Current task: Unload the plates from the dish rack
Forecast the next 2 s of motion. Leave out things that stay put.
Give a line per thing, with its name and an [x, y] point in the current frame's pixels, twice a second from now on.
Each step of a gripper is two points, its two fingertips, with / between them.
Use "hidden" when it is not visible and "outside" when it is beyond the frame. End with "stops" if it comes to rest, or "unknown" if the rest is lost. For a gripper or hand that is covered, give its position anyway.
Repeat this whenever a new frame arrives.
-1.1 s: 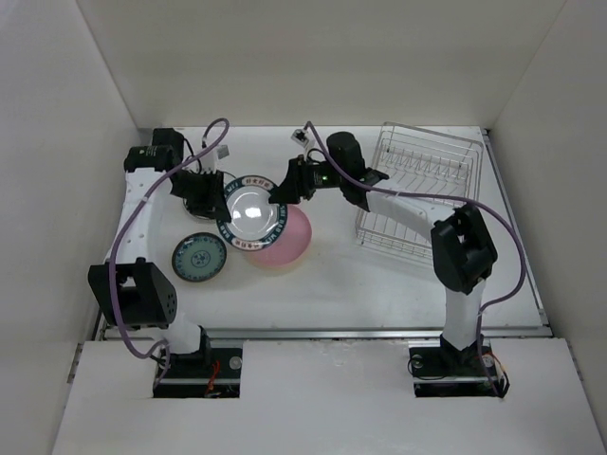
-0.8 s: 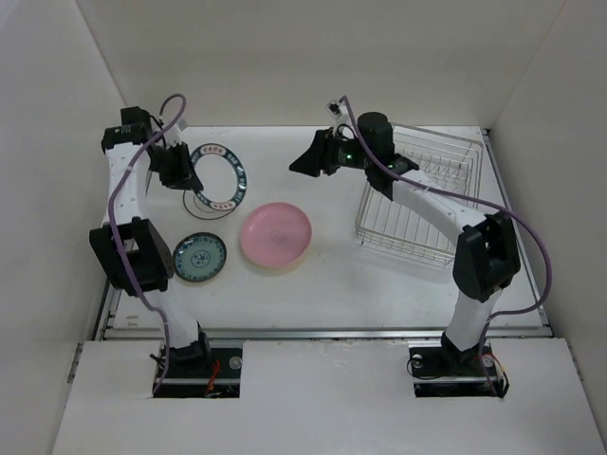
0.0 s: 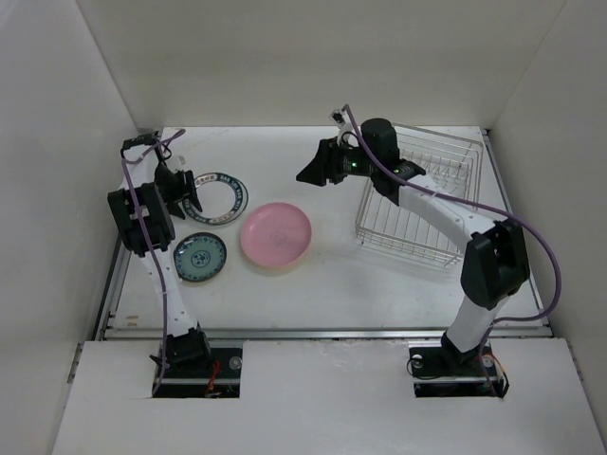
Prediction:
robot's left gripper: [187, 217]/[202, 210] [182, 218]/[201, 214] [159, 199]/[186, 195] [96, 229]/[137, 216] [97, 239]/[138, 224]
robot's right gripper: [296, 178]/[305, 174] [297, 178]/[306, 174] [348, 155]/[375, 157] [455, 185]/[488, 205] [453, 191]/[487, 210]

